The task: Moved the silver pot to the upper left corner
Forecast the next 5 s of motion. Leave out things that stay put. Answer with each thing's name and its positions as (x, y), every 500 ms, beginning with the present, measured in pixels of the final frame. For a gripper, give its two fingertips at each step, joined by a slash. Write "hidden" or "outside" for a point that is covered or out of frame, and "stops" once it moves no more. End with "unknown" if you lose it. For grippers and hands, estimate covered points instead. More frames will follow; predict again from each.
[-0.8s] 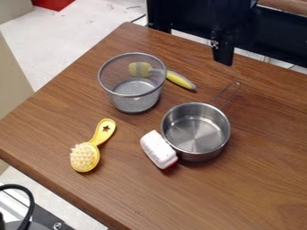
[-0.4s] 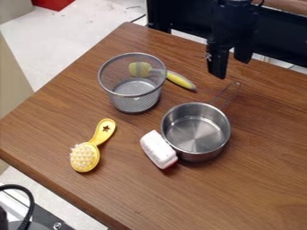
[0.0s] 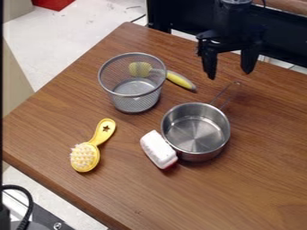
silver pot with wire handle: (197, 130) (197, 130) (197, 130) (197, 130) (196, 129) (207, 123) (225, 114) (238, 91) (241, 79) (239, 81) (232, 84)
black robot gripper: (212, 79)/(248, 73) (211, 78)/(248, 83) (215, 82)/(245, 95) (215, 92)/(242, 109) (220, 109)/(244, 123) (225, 100)/(243, 110) (235, 89)/(249, 95) (228, 69)/(242, 69) (213, 61)/(224, 56) (205, 67)/(216, 61) (196, 71)/(211, 64)

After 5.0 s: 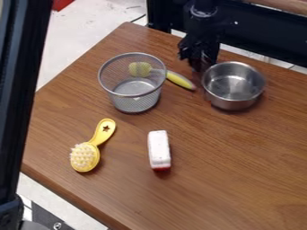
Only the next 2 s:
black robot gripper: (196, 71)/(211, 64) (190, 65)/(211, 55) (186, 54)/(211, 43) (194, 53)/(228, 45) (177, 49)/(214, 47)

